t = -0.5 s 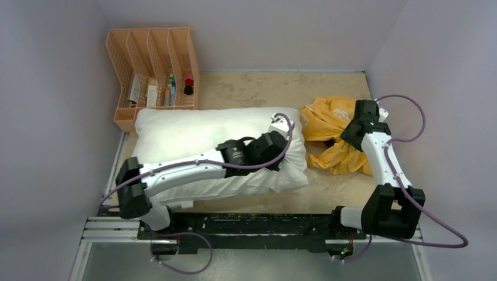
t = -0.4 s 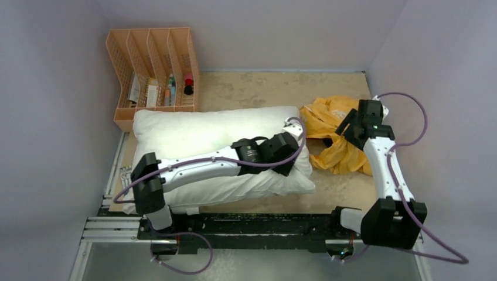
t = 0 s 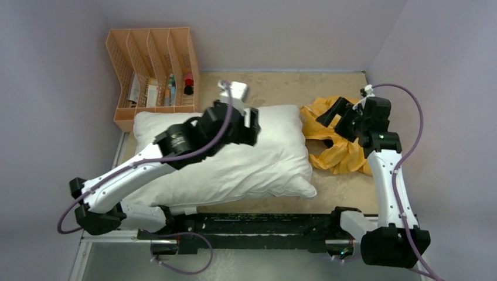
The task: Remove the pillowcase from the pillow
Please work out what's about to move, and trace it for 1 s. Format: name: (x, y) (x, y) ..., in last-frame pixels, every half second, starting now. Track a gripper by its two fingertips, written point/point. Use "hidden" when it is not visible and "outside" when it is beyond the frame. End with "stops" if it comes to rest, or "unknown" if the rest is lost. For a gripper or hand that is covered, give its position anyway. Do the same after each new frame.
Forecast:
robot's left gripper: (240, 123)/(261, 129) (197, 136)/(216, 134) (167, 125)/(189, 117)
robot's right gripper: (317, 119)/(334, 129) (279, 147)/(292, 149) (294, 120)/(316, 121)

